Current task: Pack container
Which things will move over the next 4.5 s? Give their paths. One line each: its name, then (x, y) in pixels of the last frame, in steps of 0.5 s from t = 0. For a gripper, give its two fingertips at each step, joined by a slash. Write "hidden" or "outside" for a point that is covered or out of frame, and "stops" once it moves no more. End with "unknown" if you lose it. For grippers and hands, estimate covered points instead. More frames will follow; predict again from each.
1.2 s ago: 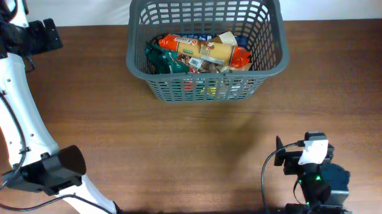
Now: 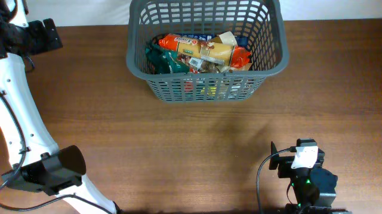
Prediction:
robot's left gripper: (20, 47)/(57, 37) (23, 55)/(60, 44) (63, 77)/(103, 73) (86, 115)/(123, 114) (96, 131)/(130, 129) (93, 133)/(127, 130) stops

